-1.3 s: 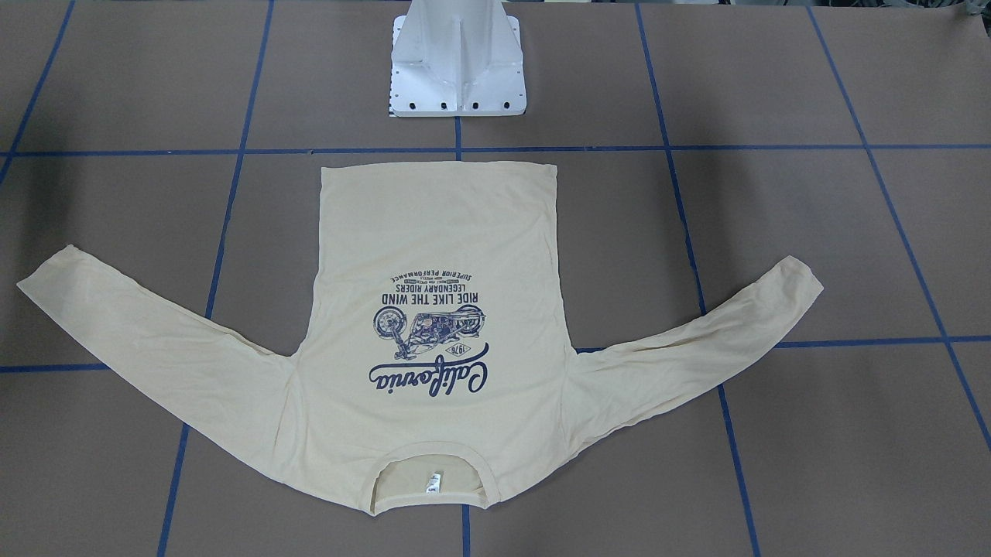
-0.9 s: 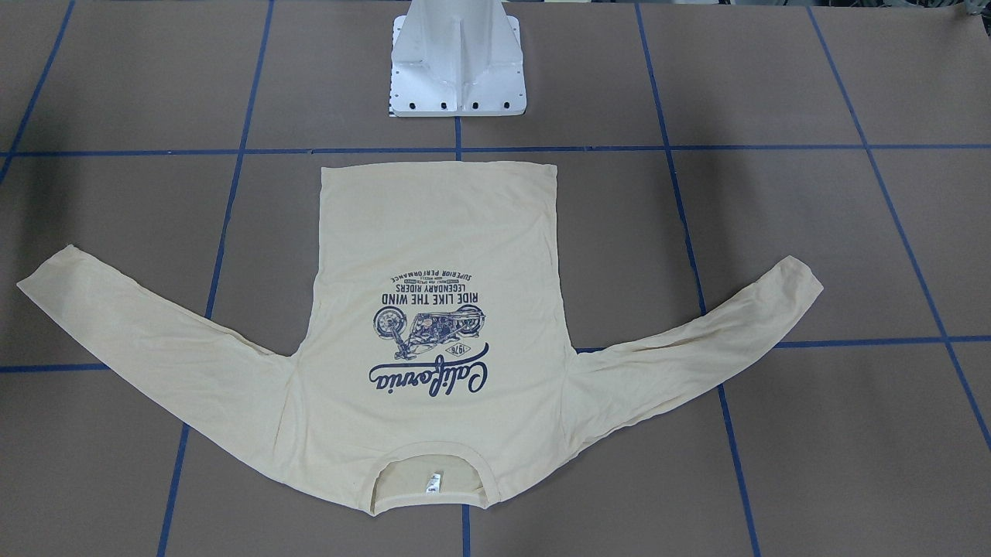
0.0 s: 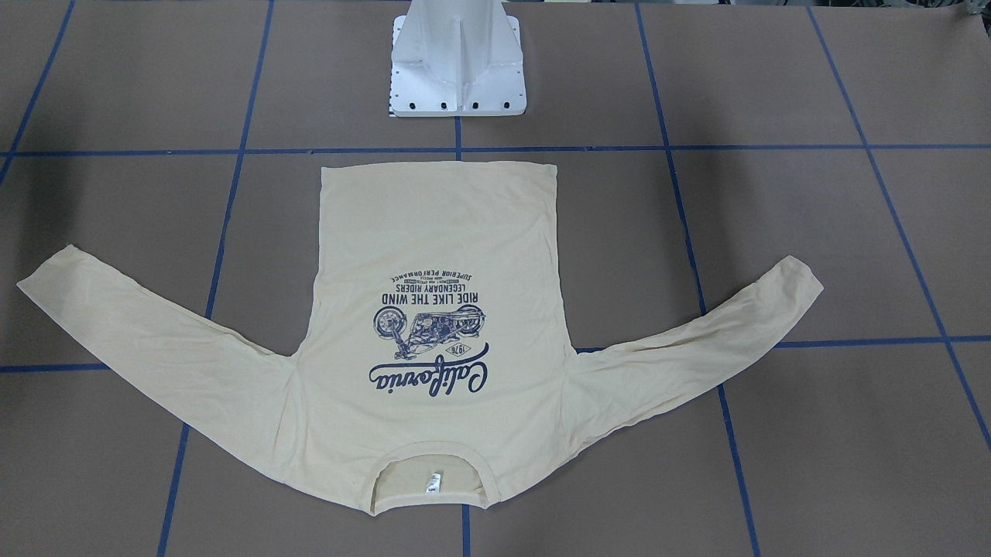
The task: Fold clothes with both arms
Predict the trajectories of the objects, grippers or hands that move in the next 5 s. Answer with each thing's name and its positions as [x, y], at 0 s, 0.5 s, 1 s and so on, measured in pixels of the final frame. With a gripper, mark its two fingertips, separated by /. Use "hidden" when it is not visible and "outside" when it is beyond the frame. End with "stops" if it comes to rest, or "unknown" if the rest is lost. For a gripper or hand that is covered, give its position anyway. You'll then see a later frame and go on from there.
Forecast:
robot's right gripper: outside outside [7, 313]/outside [18, 290]/outside [31, 280]/outside [35, 282]/outside [34, 287]/[8, 288] stops

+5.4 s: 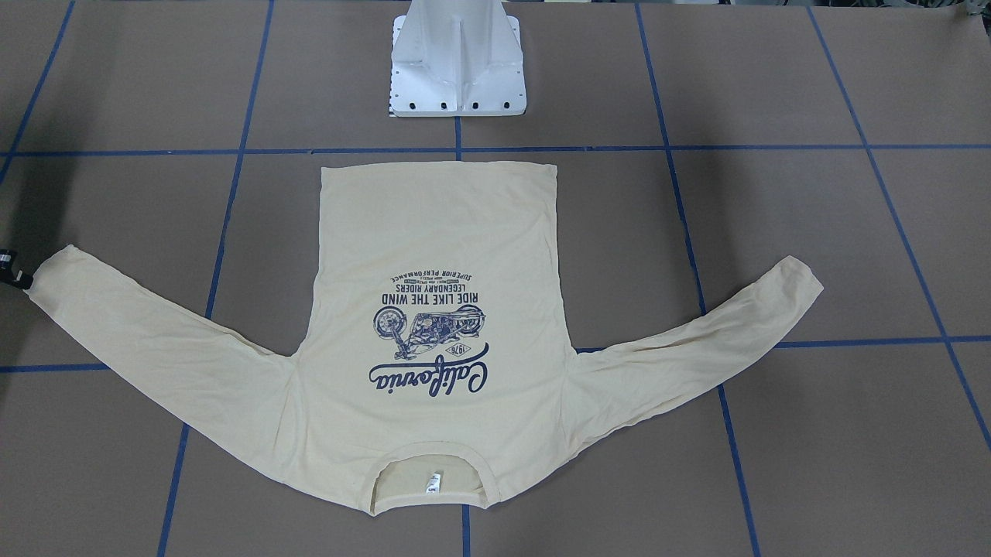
cream long-sleeve printed shirt: [426, 342] [429, 343] [436, 344] [451, 345] [462, 345] [468, 344] stops
robot's left gripper: outside outside outside outside outside outside outside outside [984, 247]/[926, 230] [896, 275]/[846, 263] [874, 289]/[830, 279]
robot's right gripper: [30, 285]/[29, 285] [67, 294]/[67, 294] [178, 323]/[178, 323] [283, 342]/[283, 342] [416, 358]/[415, 358] [519, 338]/[519, 338] [569, 317]/[569, 317] [612, 327]/[583, 329] [600, 339]/[534, 338] [386, 369]/[326, 361] [209, 367]/[145, 363]

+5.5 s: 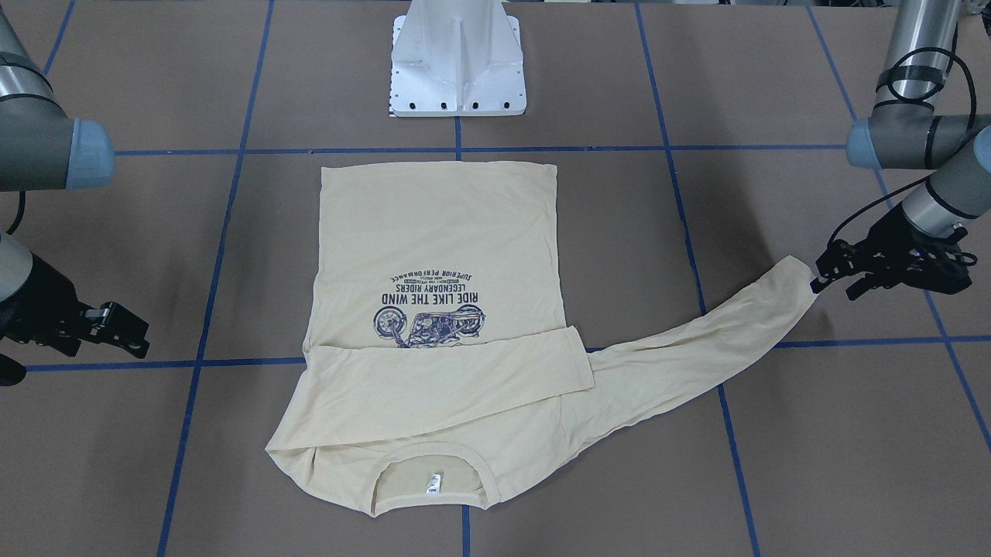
robot's left gripper: [849, 297]/[813, 290] [838, 295]/[807, 289] [835, 292]/[809, 287] [831, 291]/[807, 287] [828, 291]/[809, 288] [827, 291]/[809, 288] [827, 291]/[809, 287] [826, 290]/[808, 286] [823, 290]/[811, 287] [817, 288]/[816, 288] [815, 285]/[815, 285]

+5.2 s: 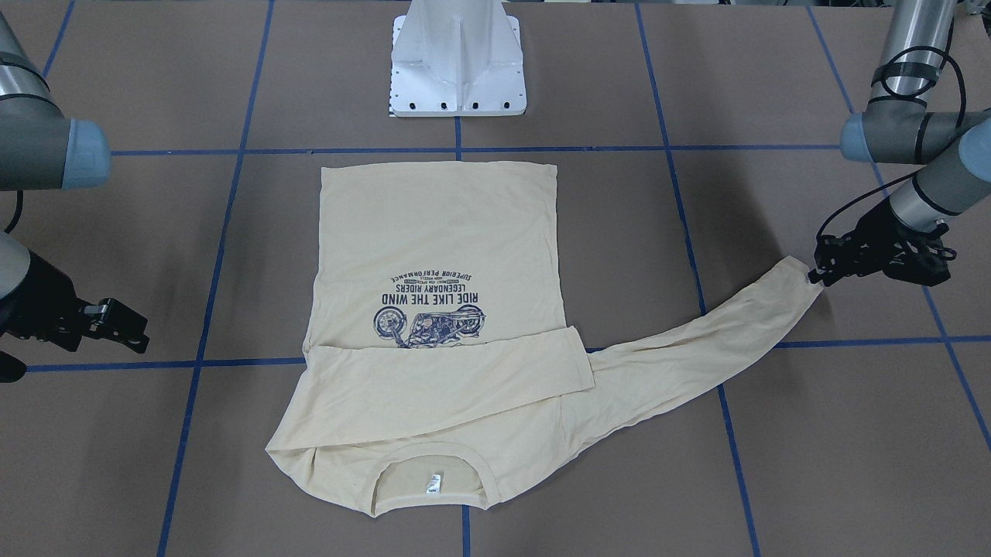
cream long-sleeve printed shirt: [472, 342] [472, 342] [472, 342] [472, 342] [472, 342] [468, 343] [463, 343] [458, 344] [453, 343] [448, 343] [443, 342]
robot's left gripper: [817, 282]/[814, 282] [823, 282]/[807, 279] [821, 283]/[805, 279] [819, 283]/[803, 280] [812, 283]/[808, 282] [801, 276]/[801, 276] [758, 279]/[758, 279] [664, 306]/[664, 306] [573, 307]/[573, 307] [459, 313]/[459, 313] [370, 316]/[370, 316]

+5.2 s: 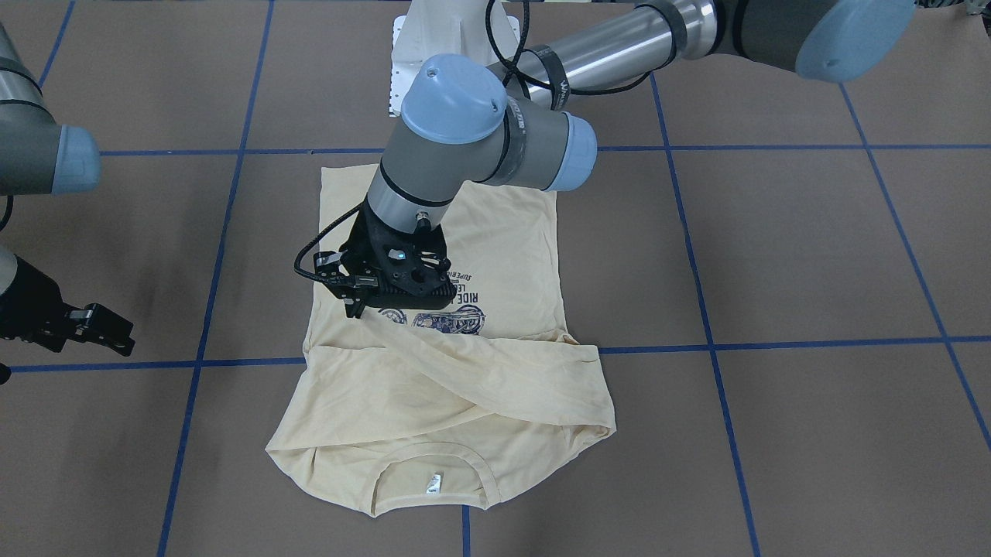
robot's left gripper: [353, 314]/[352, 314] [345, 315]/[339, 315] [375, 297]/[317, 294] [463, 267]/[413, 259] [541, 282]/[496, 278] [576, 288]/[531, 284] [577, 286]/[533, 283] [581, 286]/[537, 283] stops
robot's right gripper: [129, 349]/[66, 346] [130, 350]/[66, 347] [158, 345]/[97, 339] [255, 284]/[206, 269] [312, 199]/[272, 184] [330, 172]/[298, 156] [336, 176]/[307, 159] [342, 177]/[315, 162] [340, 179]/[316, 165] [335, 179]/[322, 171] [330, 173]/[330, 173]

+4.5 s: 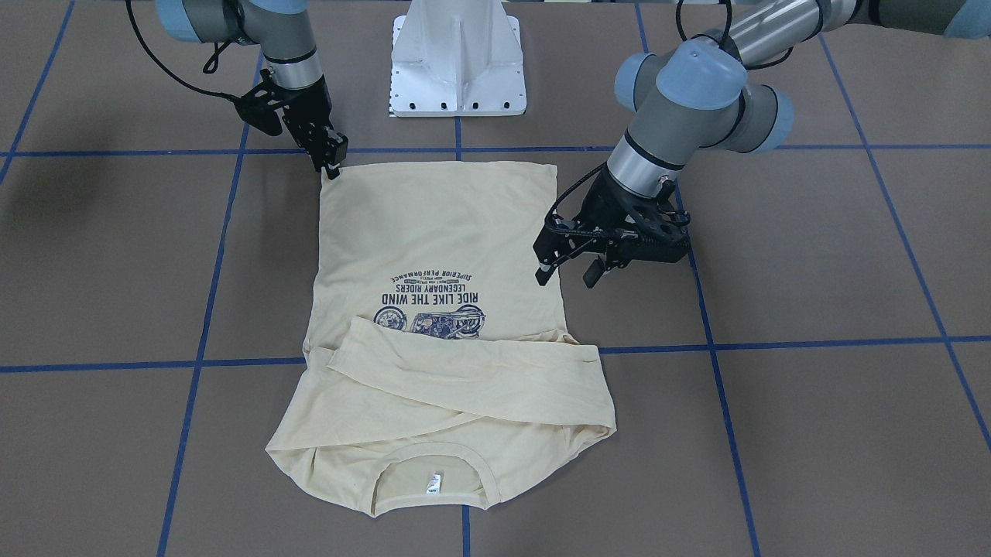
robot's left gripper: [585, 286]/[541, 283] [585, 285]/[541, 283] [603, 256]/[562, 255] [588, 199]/[548, 201] [588, 170]/[552, 176] [568, 163]/[536, 170] [564, 169]/[537, 177] stops
robot's right gripper: [335, 179]/[322, 171] [330, 173]/[330, 173] [333, 169]/[333, 169] [336, 165]/[335, 164] stops

